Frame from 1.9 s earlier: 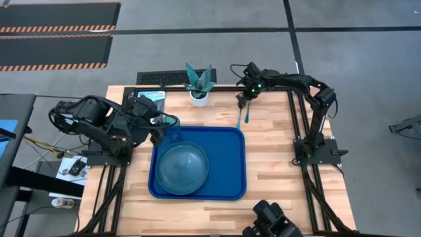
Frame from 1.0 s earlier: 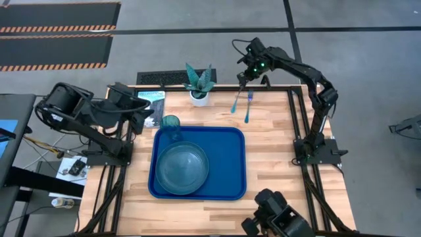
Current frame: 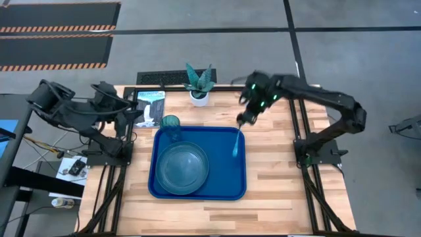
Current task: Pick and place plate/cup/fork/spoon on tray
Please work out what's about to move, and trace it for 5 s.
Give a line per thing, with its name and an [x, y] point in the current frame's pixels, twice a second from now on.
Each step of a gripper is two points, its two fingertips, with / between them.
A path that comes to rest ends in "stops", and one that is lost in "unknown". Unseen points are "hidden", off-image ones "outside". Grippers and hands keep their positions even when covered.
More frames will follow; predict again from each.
metal spoon with light blue handle: [238, 136] [223, 160] [220, 168] stops
metal fork with blue handle: hidden hidden [249, 107] [249, 107] [249, 107] [249, 107] [249, 107] [251, 108] [255, 109] [258, 110] [251, 126]
robot's left gripper: [138, 104]/[143, 111] [136, 102]/[141, 110] [136, 102]/[141, 109] [136, 101]/[141, 109] [136, 101]/[141, 109] [136, 101]/[141, 108] [135, 100]/[141, 108] [135, 98]/[141, 107] [135, 98]/[140, 107] [135, 96]/[140, 105] [134, 95]/[139, 105]
robot's right gripper: [244, 113]/[244, 113] [223, 143]/[223, 143] [219, 149]/[219, 149] [220, 147]/[220, 146] [221, 147]/[222, 145] [233, 117]/[238, 114] [244, 105]/[251, 104] [246, 110]/[251, 110] [251, 107]/[251, 107] [256, 103]/[256, 103] [252, 141]/[252, 141]

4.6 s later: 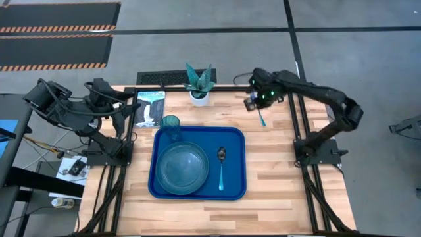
metal fork with blue handle: [259, 110] [250, 129] [241, 149] [233, 165] stops
robot's left gripper: [134, 95]/[140, 104] [132, 94]/[137, 104] [115, 85]/[118, 93] [114, 88]/[117, 94] [118, 90]/[122, 96] [118, 90]/[121, 96] [118, 90]/[121, 97] [118, 90]/[121, 97] [118, 91]/[122, 98] [125, 113]/[125, 120] [114, 103]/[111, 110]
robot's right gripper: [256, 108]/[256, 108] [248, 148]/[248, 148] [229, 162]/[229, 162] [233, 165]/[233, 165] [231, 166]/[232, 166] [229, 167]/[229, 167] [229, 167]/[230, 167] [230, 166]/[233, 166] [227, 156]/[230, 155] [247, 132]/[247, 128] [267, 110]/[267, 106]

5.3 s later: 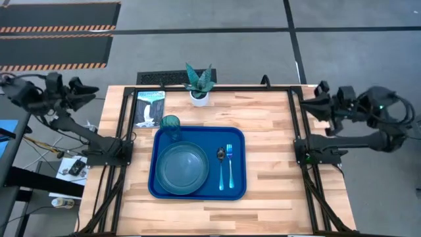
robot's left gripper: [100, 89]/[96, 96] [115, 98]/[113, 106] [141, 121]/[137, 129] [147, 125]/[145, 133] [163, 139]/[161, 145] stops
robot's right gripper: [300, 104]/[299, 100] [293, 121]/[292, 118] [286, 128]/[284, 125] [276, 130]/[274, 127] [271, 130]/[269, 128] [266, 133]/[266, 130] [264, 127]/[264, 125] stops

